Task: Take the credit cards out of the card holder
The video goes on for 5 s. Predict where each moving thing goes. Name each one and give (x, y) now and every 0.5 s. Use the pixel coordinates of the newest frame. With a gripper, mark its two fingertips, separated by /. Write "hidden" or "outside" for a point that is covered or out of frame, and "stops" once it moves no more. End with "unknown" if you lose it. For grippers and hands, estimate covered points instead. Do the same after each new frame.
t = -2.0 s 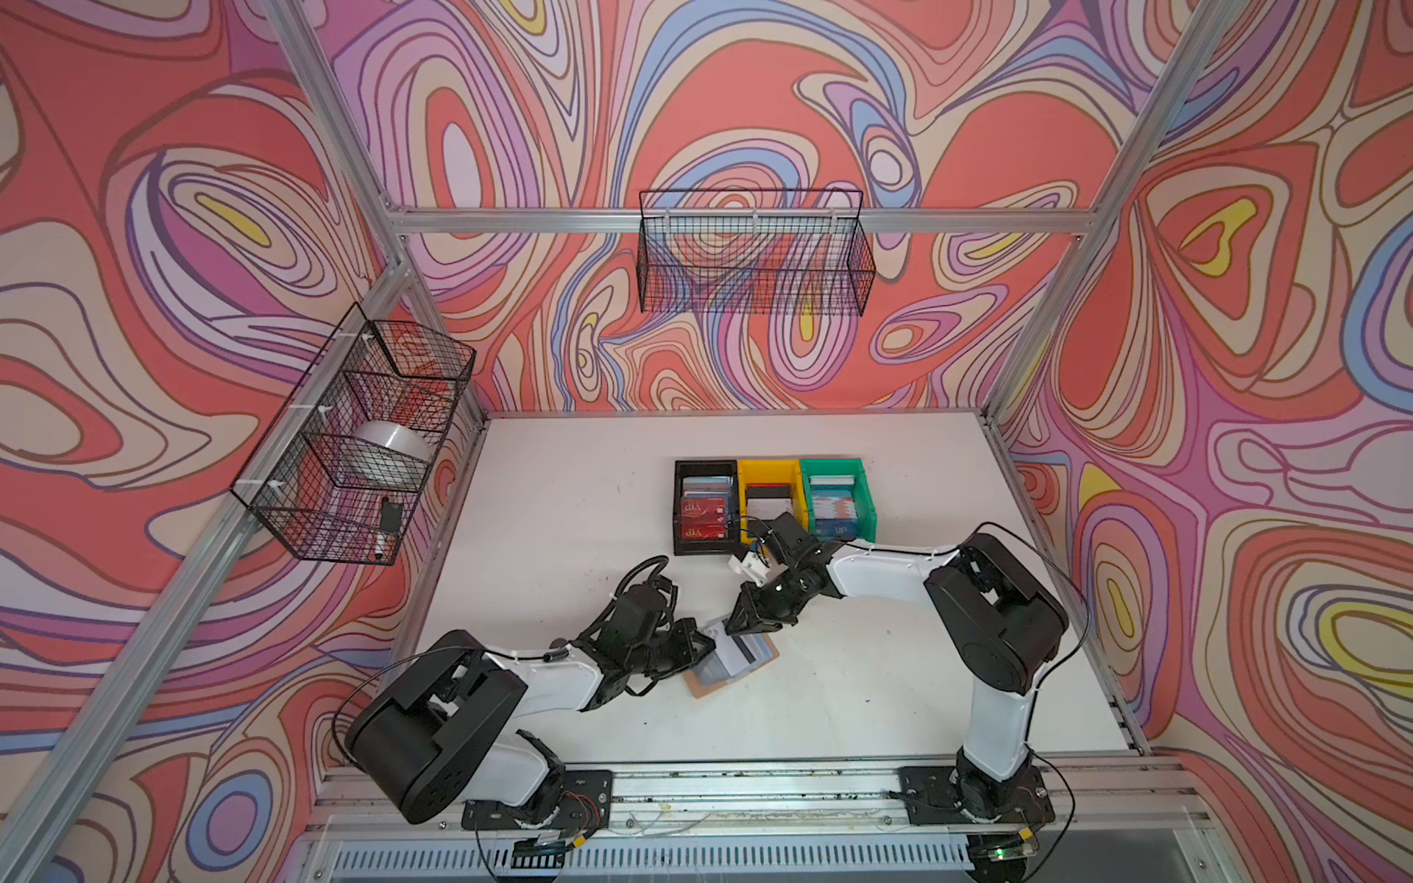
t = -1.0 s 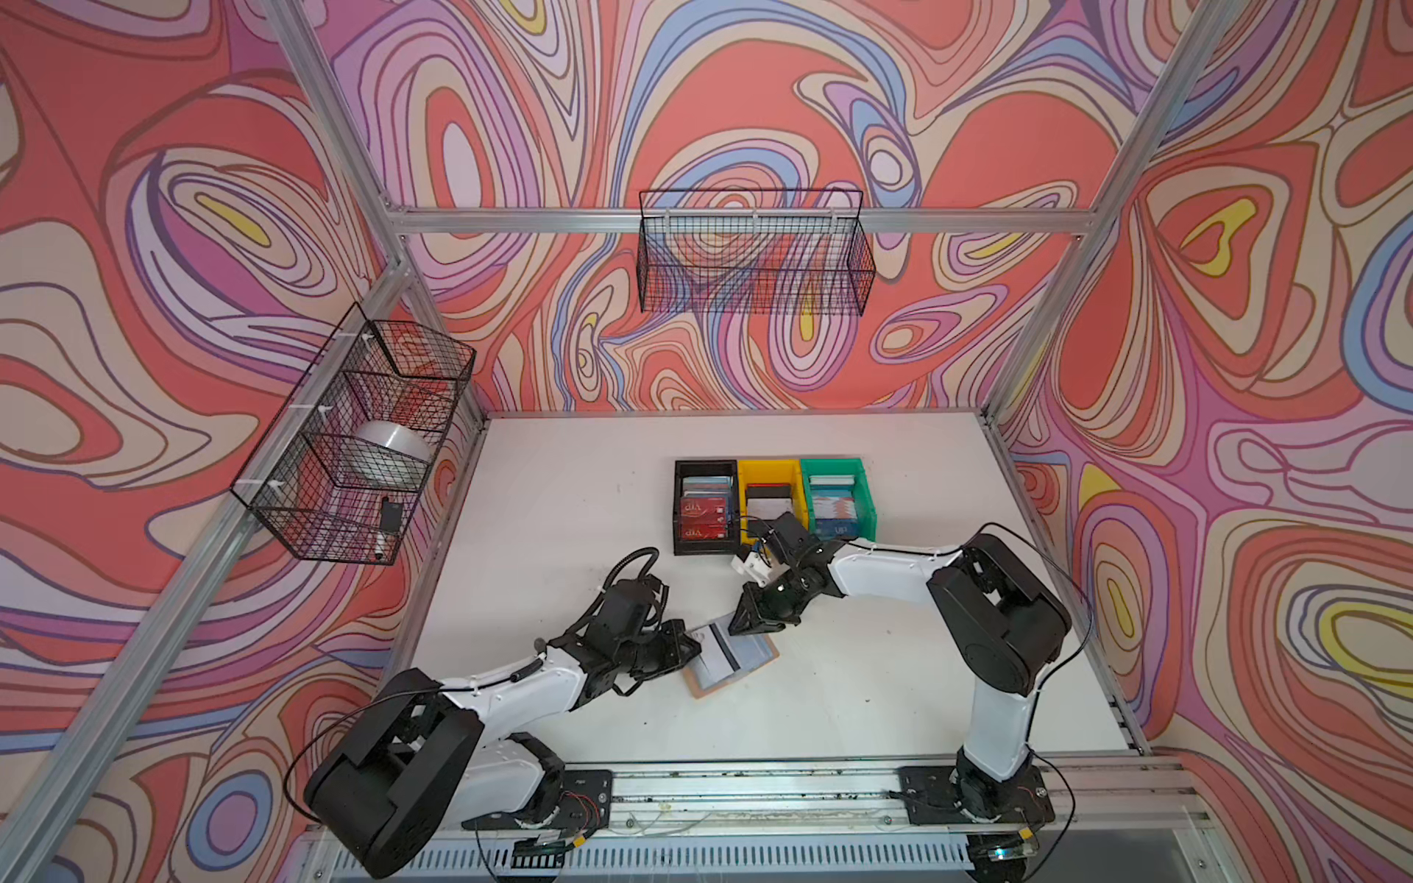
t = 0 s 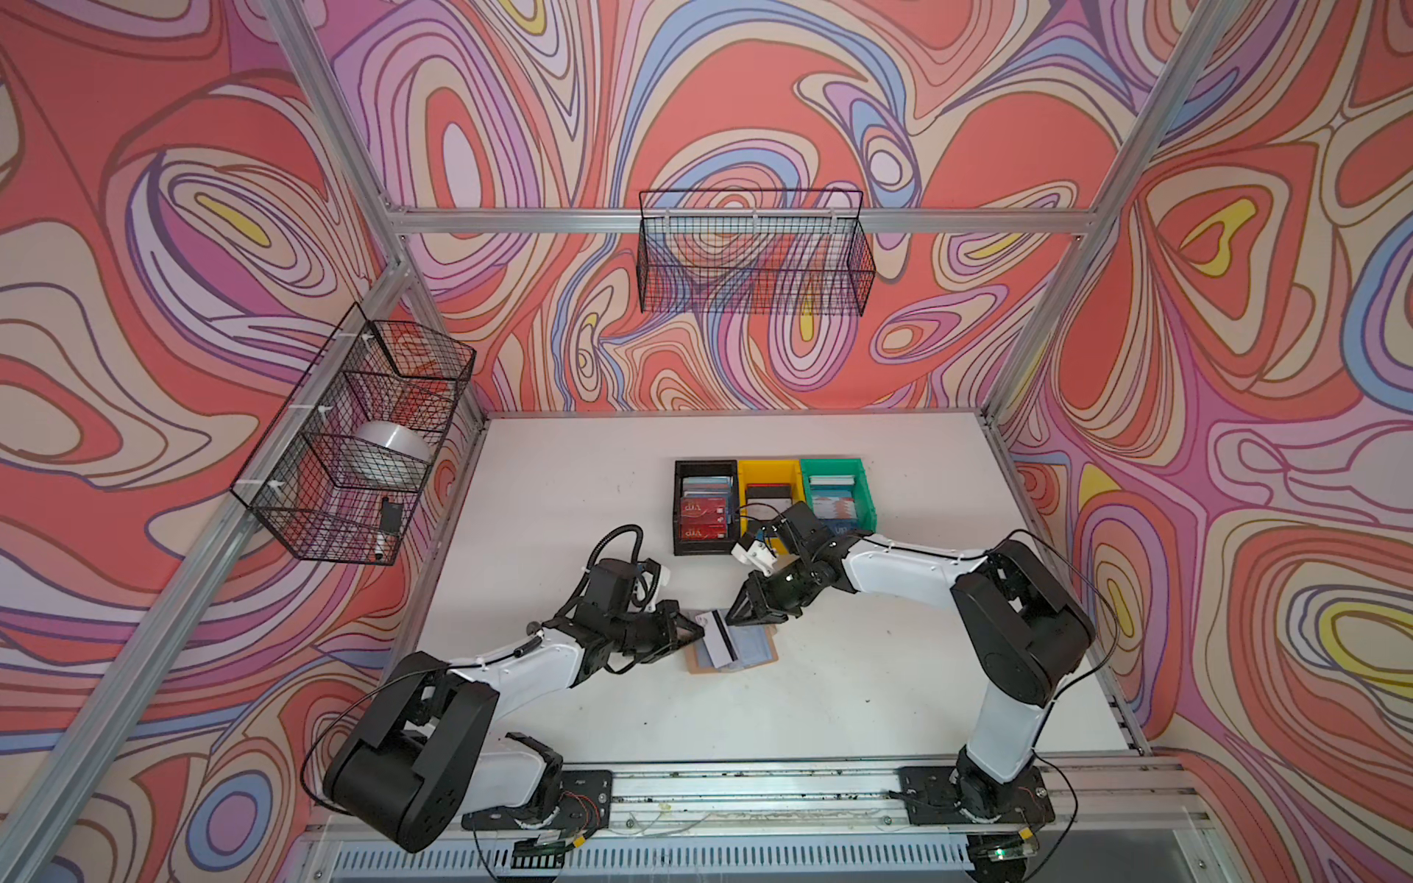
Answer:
white card with black stripe: (713, 638) (709, 627) (713, 625) (715, 625) (717, 623) (718, 623) (718, 624) (718, 623) (721, 617) (724, 605) (729, 587)
robot's left gripper: (702, 633)/(702, 633) (696, 622)/(696, 622) (700, 620)/(700, 620) (701, 620)/(701, 620) (702, 620)/(702, 620) (703, 620)/(703, 620) (701, 622)/(701, 622) (700, 624)/(702, 622) (699, 622)/(706, 617) (704, 598)/(712, 593) (705, 565)/(711, 559)
robot's right gripper: (727, 621)/(735, 622) (725, 616)/(732, 618) (729, 615)/(735, 619) (727, 615)/(734, 620) (725, 615)/(732, 619) (726, 616)/(729, 619) (730, 621)/(731, 621) (731, 619)/(731, 619) (734, 617)/(734, 617) (735, 593)/(735, 593) (744, 577)/(744, 577)

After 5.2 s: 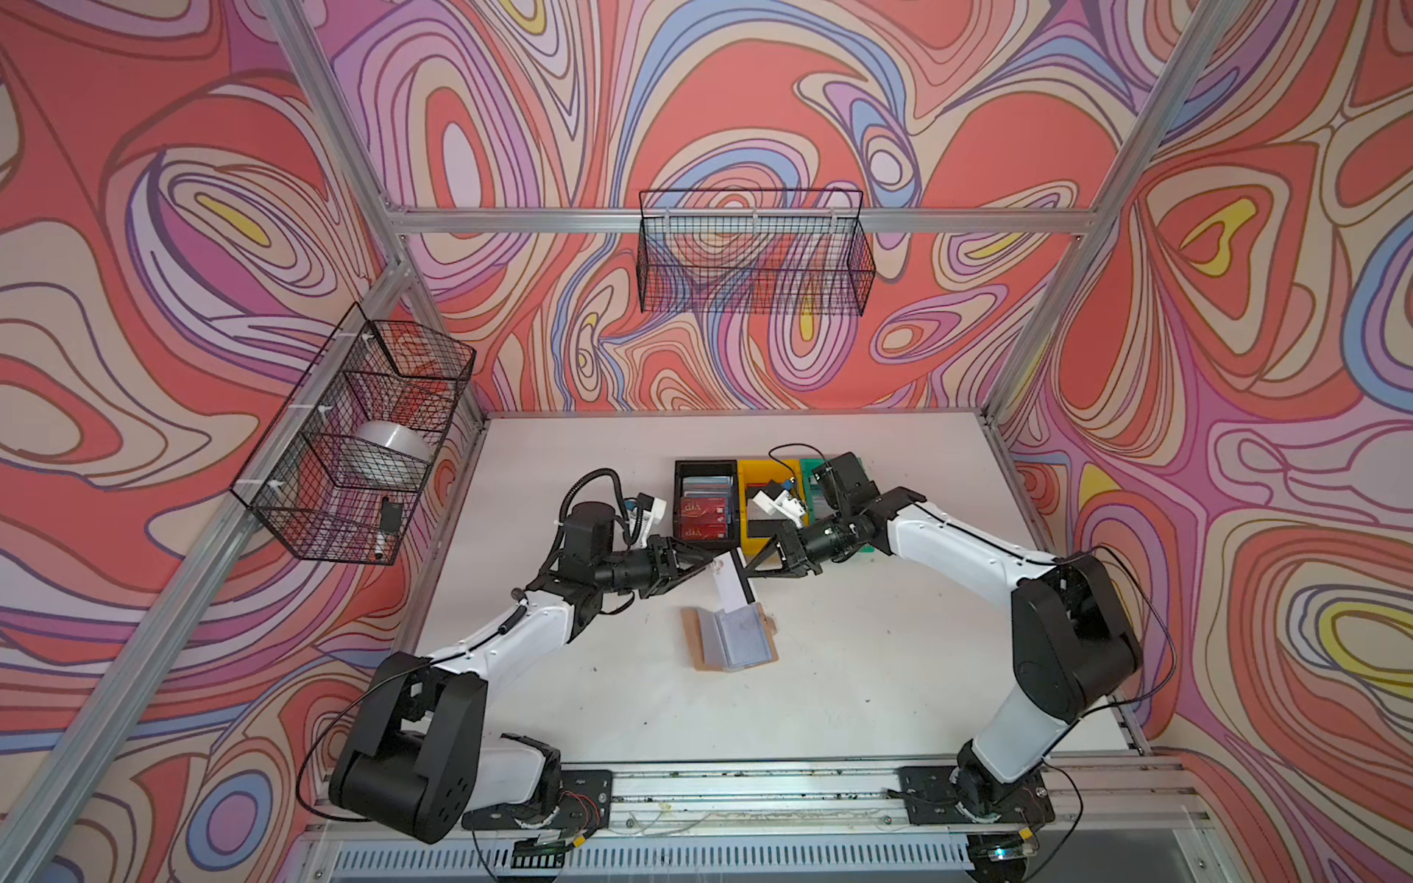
white card with black stripe: (731, 581) (734, 573) (733, 559) (732, 554) (733, 547) (731, 540) (731, 536) (731, 536) (735, 532) (733, 512) (722, 478)
robot's left gripper: (705, 565)/(711, 558) (704, 565)/(710, 560) (691, 571)/(700, 567) (697, 550)/(708, 550) (704, 546)/(715, 548) (718, 543)/(725, 543) (729, 534)/(733, 533) (733, 535)/(733, 535) (737, 529)/(737, 529) (733, 511)/(733, 511) (721, 466)/(721, 466)
robot's right gripper: (746, 573)/(747, 573) (750, 566)/(750, 566) (748, 551)/(748, 551) (749, 548)/(750, 549) (749, 540)/(749, 540) (747, 532)/(747, 532) (746, 535)/(746, 535) (746, 534)/(746, 535) (751, 529)/(753, 536) (787, 520)/(792, 520) (805, 521)/(811, 512)

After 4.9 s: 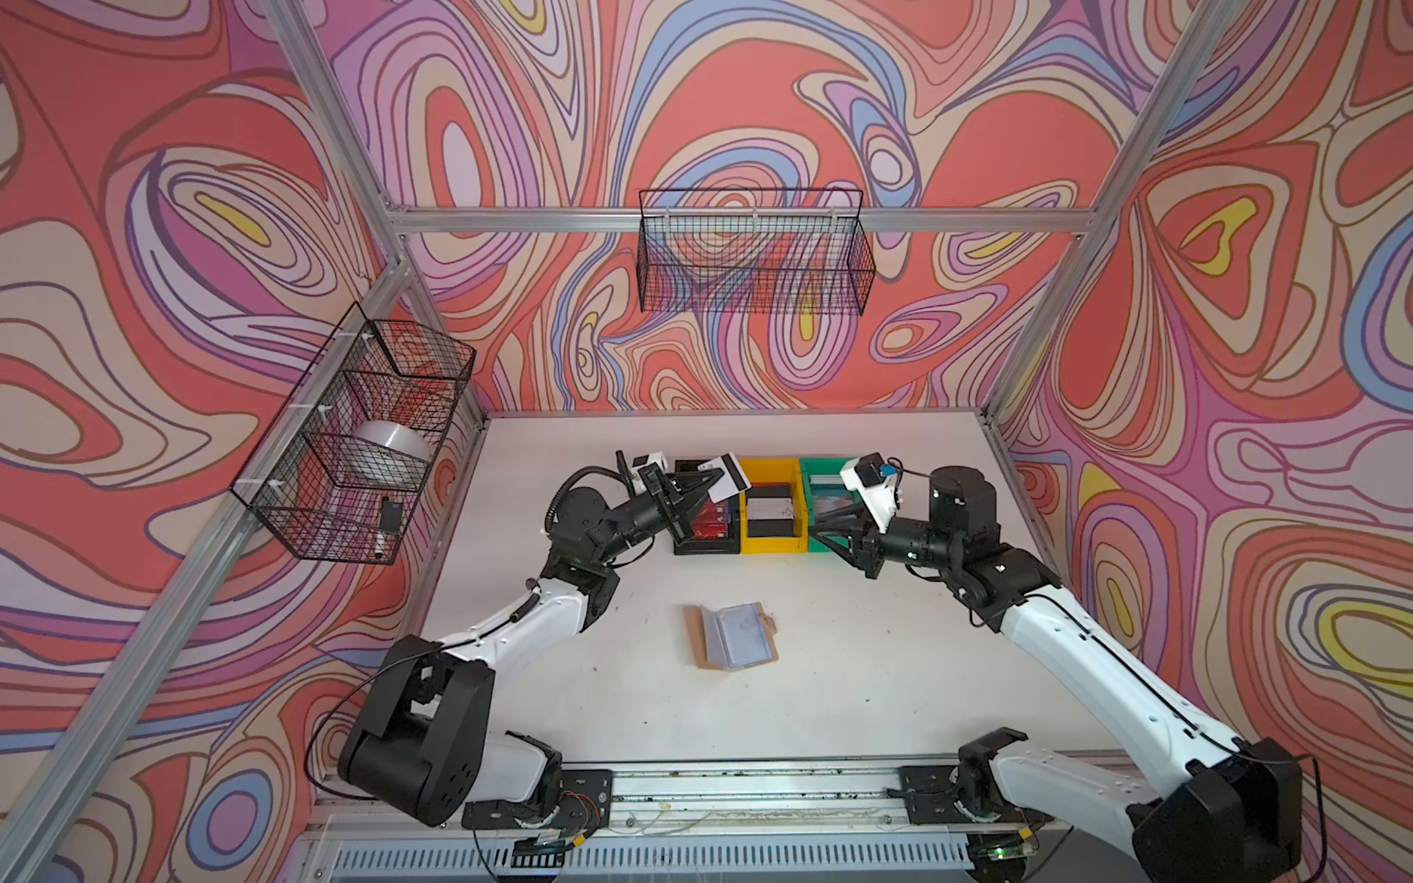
robot's left gripper: (723, 475)/(723, 475) (712, 480)/(712, 480) (709, 480)/(709, 480) (717, 483)/(717, 483) (736, 478)/(736, 478) (738, 476)/(738, 476) (741, 480)/(741, 480) (741, 480)/(739, 476) (750, 486)/(737, 454) (732, 499)/(723, 474) (726, 517)/(721, 497)
robot's right gripper: (808, 530)/(814, 521) (788, 502)/(791, 495) (759, 494)/(762, 472) (743, 474)/(744, 456) (738, 472)/(738, 462) (747, 473)/(747, 467) (748, 475)/(748, 470) (748, 474)/(748, 474) (735, 497)/(735, 496) (741, 479)/(741, 479) (768, 455)/(768, 454)

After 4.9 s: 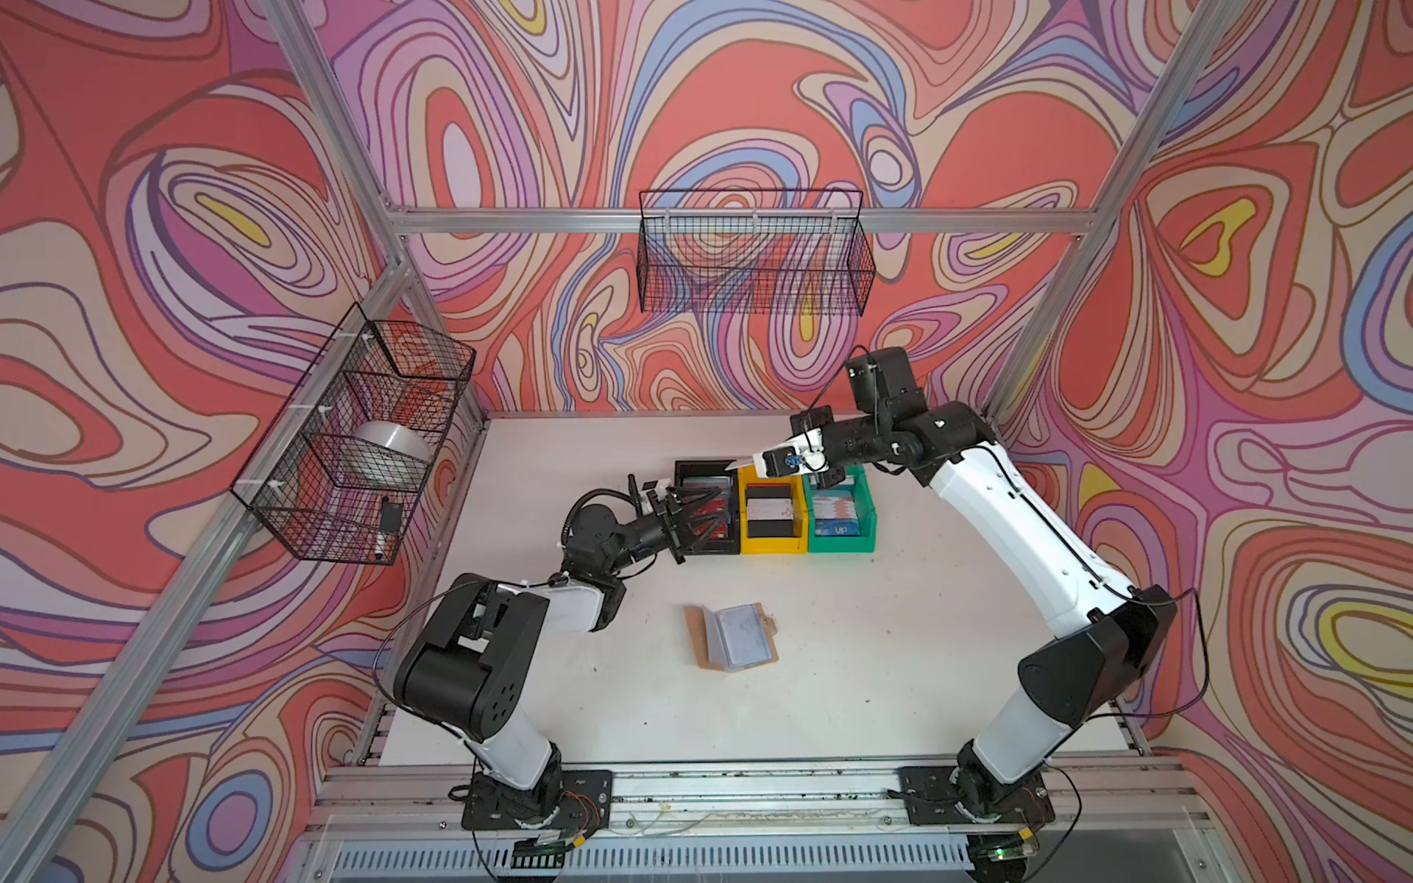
white card with black stripe: (744, 461) (753, 478) (762, 495) hidden hidden hidden hidden hidden hidden hidden hidden
robot's left gripper: (727, 512)/(721, 492) (714, 512)/(713, 506) (717, 538)/(717, 538) (703, 557)/(703, 557) stops
robot's right gripper: (763, 458)/(763, 458) (789, 480)/(789, 480) (800, 509)/(800, 509) (797, 512)/(797, 511) (790, 512)/(790, 511) (789, 508)/(789, 508) (785, 513)/(784, 513) stops

